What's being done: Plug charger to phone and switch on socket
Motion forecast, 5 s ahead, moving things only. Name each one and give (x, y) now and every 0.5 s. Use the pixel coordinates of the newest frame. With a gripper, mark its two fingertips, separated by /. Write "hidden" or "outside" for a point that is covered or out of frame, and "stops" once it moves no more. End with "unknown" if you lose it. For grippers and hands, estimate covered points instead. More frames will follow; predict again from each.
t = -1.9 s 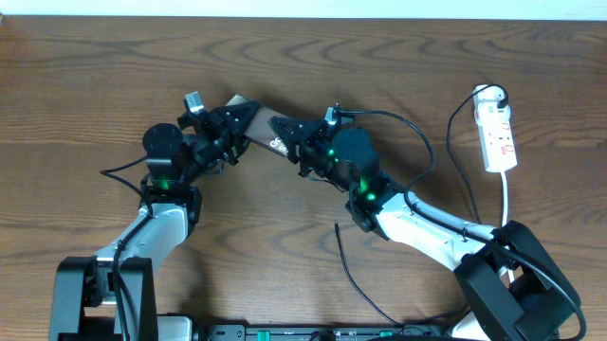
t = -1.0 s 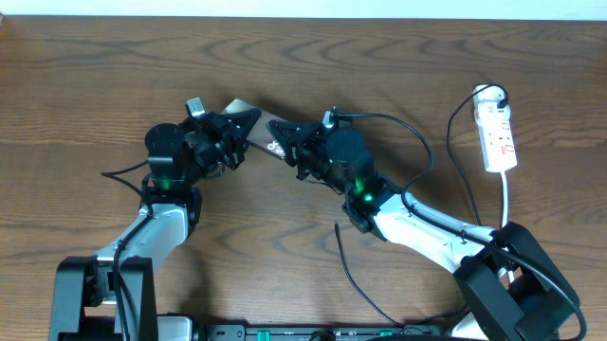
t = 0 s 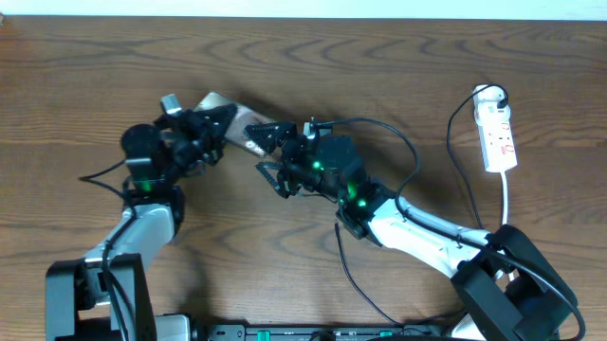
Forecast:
Galaxy smartphone: (236, 126) (202, 137) (193, 152) stops
black charging cable: (473, 286) (473, 286) (473, 286) (473, 286) (473, 286) (473, 286) (473, 286) (473, 286) (470, 286) (451, 274) (433, 262)
robot's left gripper: (233, 109)/(233, 108) (194, 127)/(194, 126) (200, 137)/(200, 137) stops
robot's right gripper: (249, 129)/(258, 163) (247, 136)/(266, 155) (268, 157)/(300, 174) (300, 202)/(342, 210) (324, 226)/(370, 233) (320, 239)/(360, 243) (322, 240)/(353, 243) (332, 239)/(338, 240) (333, 237)/(333, 237) (300, 207)/(300, 207) (275, 202)/(275, 201)

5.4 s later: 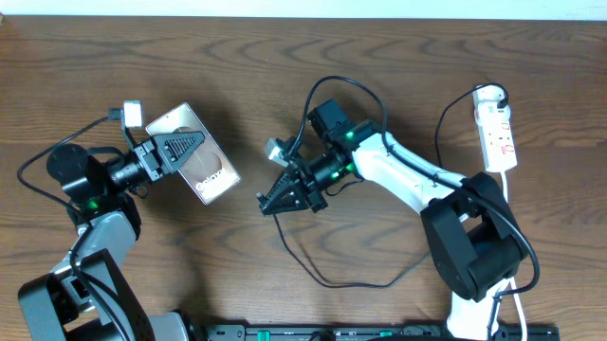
Galaxy smartphone: (193, 152) (193, 152) (193, 152) (202, 153) (207, 153) (208, 151) (207, 150) (204, 147) (199, 142) (196, 139) (196, 138)
black charging cable: (424, 258) (417, 257) (416, 257) (415, 257) (414, 255) (412, 255) (412, 254) (410, 253) (408, 250) stops
robot's left gripper: (201, 138)/(201, 138) (201, 138)/(201, 138) (201, 138)/(201, 138) (209, 137)/(210, 137) (216, 137)/(216, 137) (215, 135)/(215, 135) (215, 133)/(215, 134) (215, 133)/(215, 133) (206, 129)/(206, 129) (203, 120)/(203, 120) (203, 121)/(203, 121)
robot's right gripper: (263, 210)/(263, 210) (261, 213)/(261, 213) (261, 214)/(261, 214) (256, 215)/(256, 215) (251, 207)/(251, 207) (245, 210)/(245, 210) (244, 210)/(244, 210) (243, 209)/(243, 209) (242, 207)/(242, 207) (241, 200)/(241, 200) (239, 194)/(239, 194)

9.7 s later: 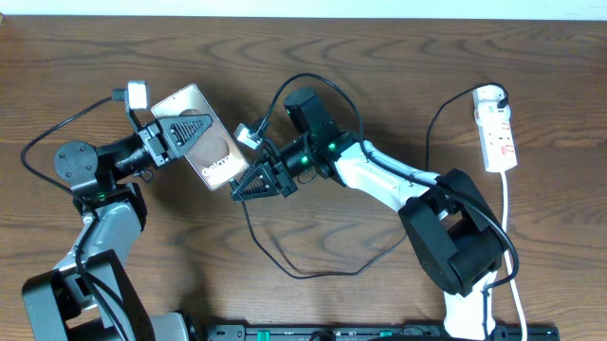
Galaxy smartphone: (200, 136) (201, 136) (201, 134) (201, 134) (202, 140) (195, 144) (176, 144) (177, 150) (182, 160) (183, 175) (185, 191)
robot's left gripper: (210, 122)/(211, 122) (211, 122)/(211, 122) (211, 120)/(212, 120) (212, 119)/(212, 119) (220, 128)/(220, 128) (192, 127)/(192, 127) (180, 127)/(180, 127) (183, 132)/(183, 132) (185, 142)/(186, 142) (175, 161)/(175, 160) (176, 182)/(176, 181)
robot's right gripper: (234, 196)/(234, 196) (236, 194)/(236, 194) (237, 190)/(237, 190) (237, 190)/(237, 190) (239, 191)/(234, 181) (240, 194)/(233, 175) (252, 152)/(261, 144) (316, 141)/(347, 147) (350, 125)/(395, 123) (346, 146)/(391, 142) (346, 147)/(392, 143)

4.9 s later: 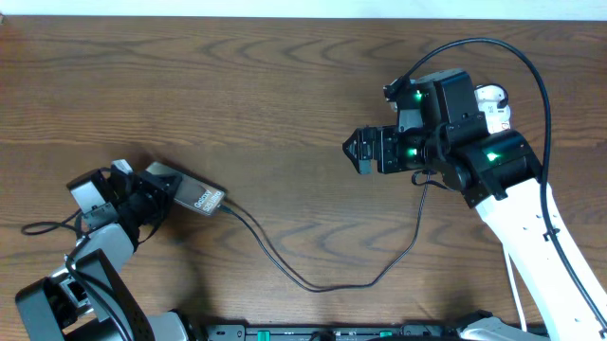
Galaxy smartphone: (184, 188) (190, 205) (192, 211) (195, 208) (199, 203) stops
robot's left gripper: (174, 178)/(175, 177) (178, 198)/(178, 196) (181, 206)/(181, 203) (179, 209)/(182, 195) (178, 210)/(182, 190) (176, 216)/(182, 192) (176, 221)/(182, 196) (178, 231)/(185, 206) (160, 202)/(182, 176) (172, 158)/(213, 147) (185, 155)/(228, 151)

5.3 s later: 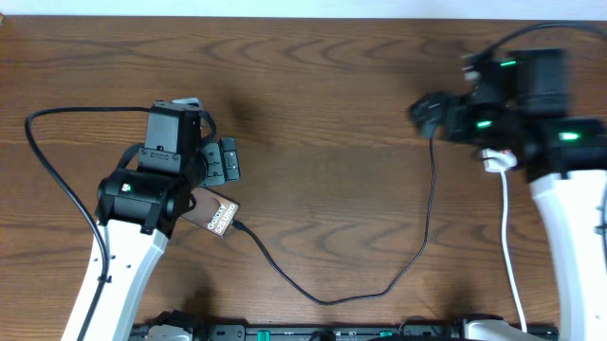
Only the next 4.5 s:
robot's right gripper: (415, 108)/(461, 118) (538, 68)/(585, 90) (524, 99)/(559, 123) (520, 96)/(554, 113) (491, 108)/(519, 120) (480, 108)/(509, 120) (477, 111)/(507, 124) (476, 114)/(505, 127) stops

